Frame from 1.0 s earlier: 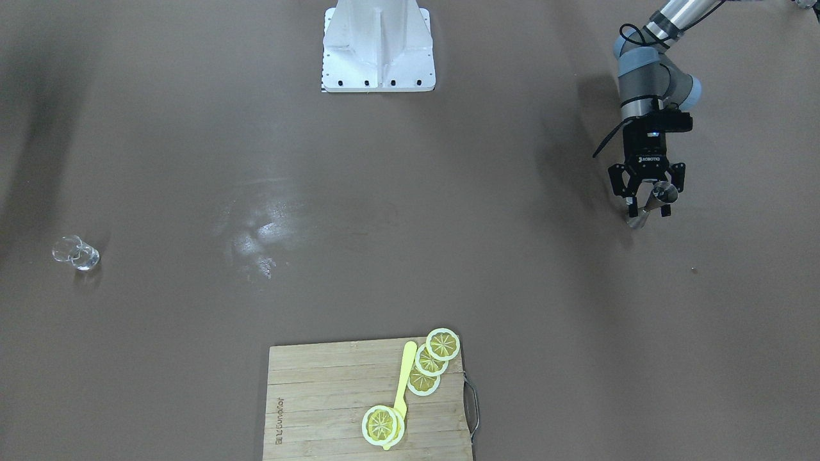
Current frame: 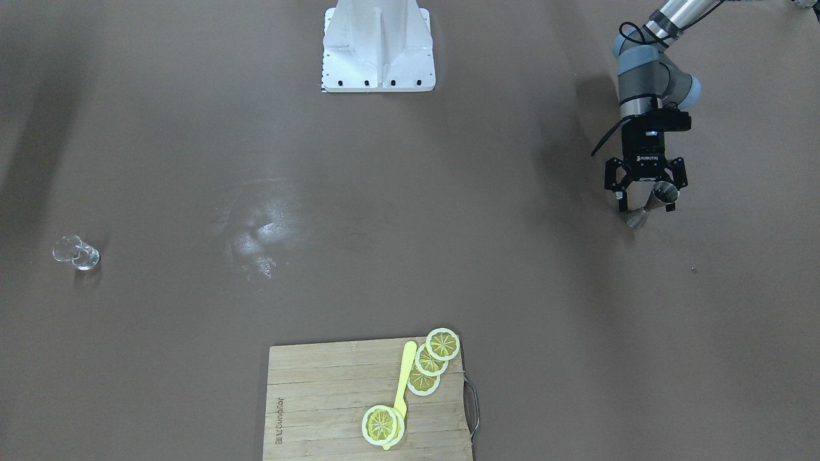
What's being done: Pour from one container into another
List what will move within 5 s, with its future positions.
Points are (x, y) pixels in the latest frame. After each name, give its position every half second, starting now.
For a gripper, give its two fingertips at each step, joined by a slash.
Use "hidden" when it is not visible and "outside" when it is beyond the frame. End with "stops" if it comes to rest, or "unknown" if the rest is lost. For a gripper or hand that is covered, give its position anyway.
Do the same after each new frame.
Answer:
robot's left gripper: (669, 212)/(625, 212) (673, 206)/(627, 206) (687, 191)/(640, 190) (696, 173)/(645, 170) (698, 181)/(643, 175) (703, 213)/(645, 203) (736, 221)/(680, 210) outside/(787, 215) outside outside outside

